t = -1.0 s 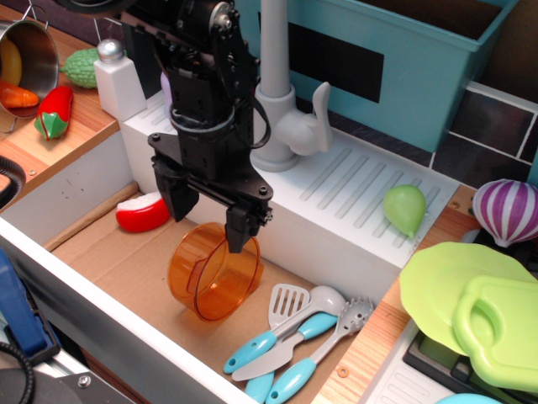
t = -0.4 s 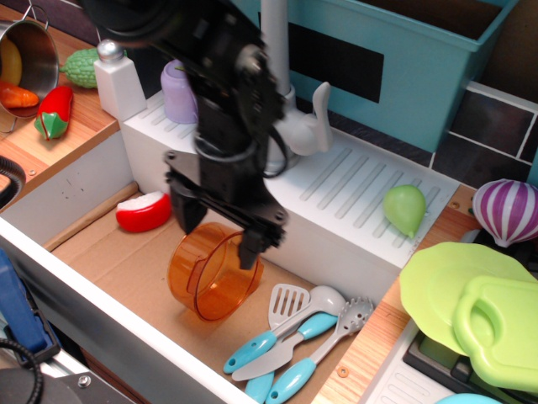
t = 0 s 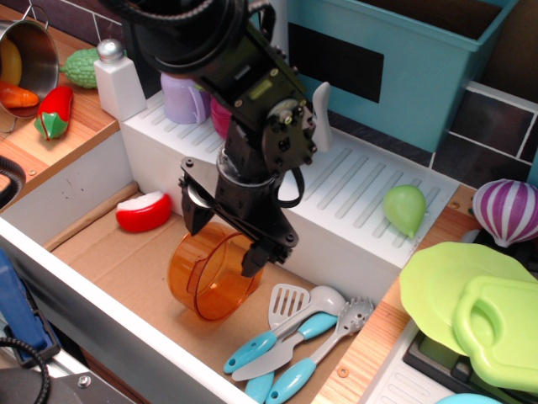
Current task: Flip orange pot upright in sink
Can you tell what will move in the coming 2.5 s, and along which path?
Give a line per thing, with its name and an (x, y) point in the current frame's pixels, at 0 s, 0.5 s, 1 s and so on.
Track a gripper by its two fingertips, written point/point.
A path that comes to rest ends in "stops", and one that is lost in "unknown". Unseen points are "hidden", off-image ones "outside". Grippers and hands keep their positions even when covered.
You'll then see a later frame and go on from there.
orange transparent pot: (214, 271) (214, 271) (214, 271) (218, 272) (237, 274) (220, 274)
black robot gripper: (192, 235)/(245, 275) (194, 230)/(237, 278) (191, 232)/(231, 280) (186, 241)/(208, 265) (175, 244)/(183, 253) (166, 248)/(177, 260)

